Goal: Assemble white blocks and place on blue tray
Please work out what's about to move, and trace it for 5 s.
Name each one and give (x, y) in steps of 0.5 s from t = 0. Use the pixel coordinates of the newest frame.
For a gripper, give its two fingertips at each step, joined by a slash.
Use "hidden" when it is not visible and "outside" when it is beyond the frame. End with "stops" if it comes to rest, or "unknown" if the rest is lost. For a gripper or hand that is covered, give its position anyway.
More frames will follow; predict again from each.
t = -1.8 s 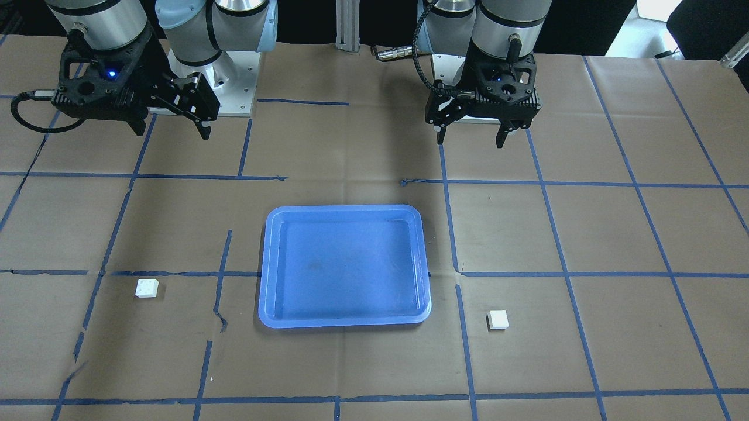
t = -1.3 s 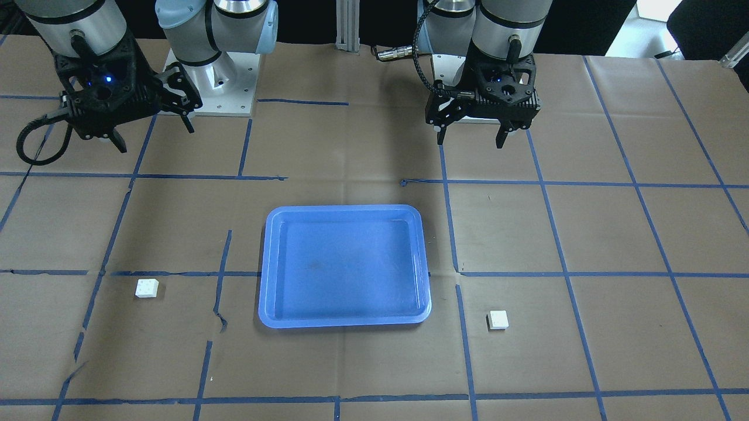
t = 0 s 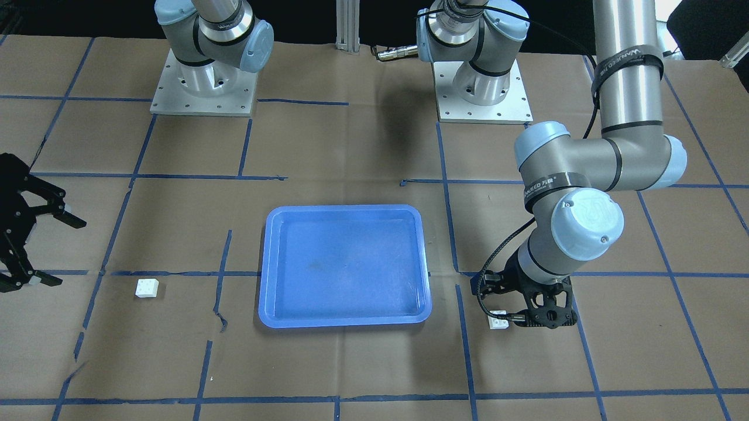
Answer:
white block: (146, 288) (146, 288) (146, 288) (146, 288) (146, 288) (146, 288) (146, 288) (142, 289) (135, 291) (128, 293) (155, 279)
white block: (497, 319) (497, 319) (476, 311) (444, 297) (412, 284) (372, 269) (362, 259) stops
robot's left gripper: (526, 292)/(481, 293) (522, 316)/(483, 318) (510, 320)/(492, 321) (490, 312)/(474, 308) (427, 294)/(414, 282) (372, 275)/(368, 259) (359, 260)/(358, 245) (357, 264)/(356, 250) (357, 265)/(355, 249) (359, 270)/(355, 235) (379, 238)/(370, 202)
robot's right gripper: (82, 228)/(58, 281) (111, 267)/(92, 316) (139, 276)/(125, 321) (142, 272)/(130, 317) (150, 265)/(141, 307) (152, 265)/(144, 305) (154, 274)/(148, 298) (151, 275)/(146, 298) (148, 279)/(144, 295) (133, 284)/(128, 301) (139, 271)/(135, 289)

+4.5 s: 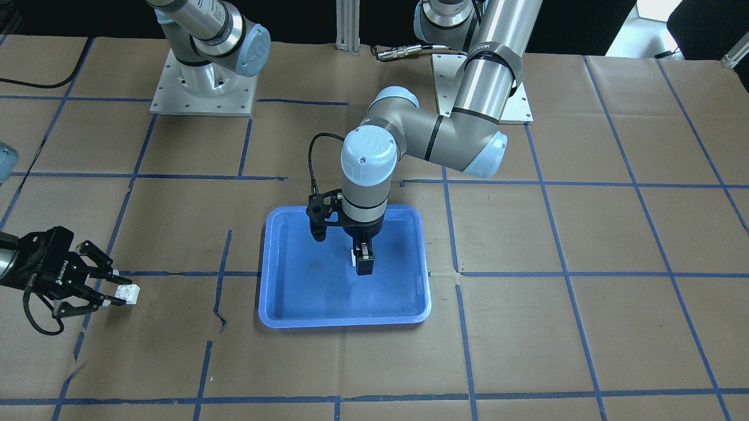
white block: (128, 294) (157, 278) (222, 265) (286, 258) (310, 259) (334, 261) (338, 258) (342, 255) stops
robot's left gripper: (360, 268)/(356, 234) (382, 234)/(371, 198) (421, 185)/(386, 154) (442, 155)/(391, 137) (455, 144)/(401, 131) stops
robot's right gripper: (131, 284)/(126, 301) (144, 270)/(139, 288) (227, 251)/(226, 268) (294, 250)/(293, 266) (327, 251)/(325, 266) (337, 253)/(335, 268) (343, 250)/(342, 264) (344, 246)/(342, 261) stops

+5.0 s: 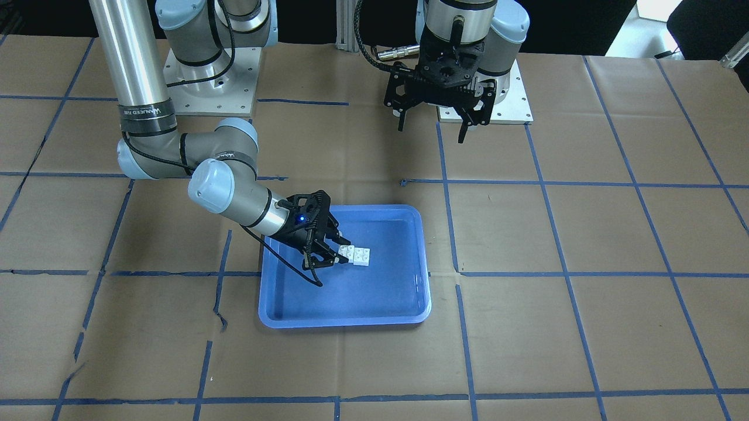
robot's left gripper: (458, 139)/(403, 128) (458, 139)/(403, 128) (458, 139)/(403, 128) (458, 139)/(403, 128) (458, 139)/(403, 128) (459, 137)/(404, 126) (462, 135)/(407, 124) (490, 129)/(433, 121) (504, 126)/(446, 119) stops
robot's right gripper: (347, 246)/(346, 260) (348, 246)/(346, 260) (348, 245)/(346, 260) (347, 245)/(345, 260) (347, 246)/(345, 261) (348, 246)/(346, 261) (348, 246)/(346, 261) (348, 245)/(346, 263) (348, 244)/(345, 264) (347, 239)/(343, 271) (339, 246)/(329, 286)

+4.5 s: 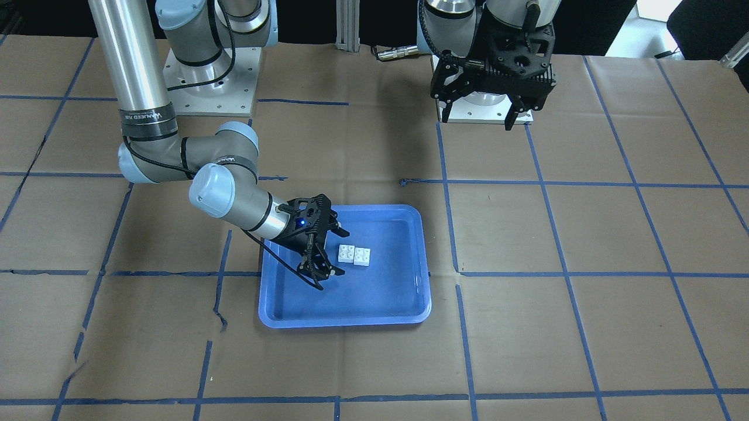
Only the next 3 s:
robot's right gripper: (347, 238)/(342, 272) (338, 246)/(328, 286) (301, 239)/(282, 282) (251, 228)/(212, 264) (205, 191)/(149, 207) (194, 148)/(132, 153) (194, 137)/(132, 138)

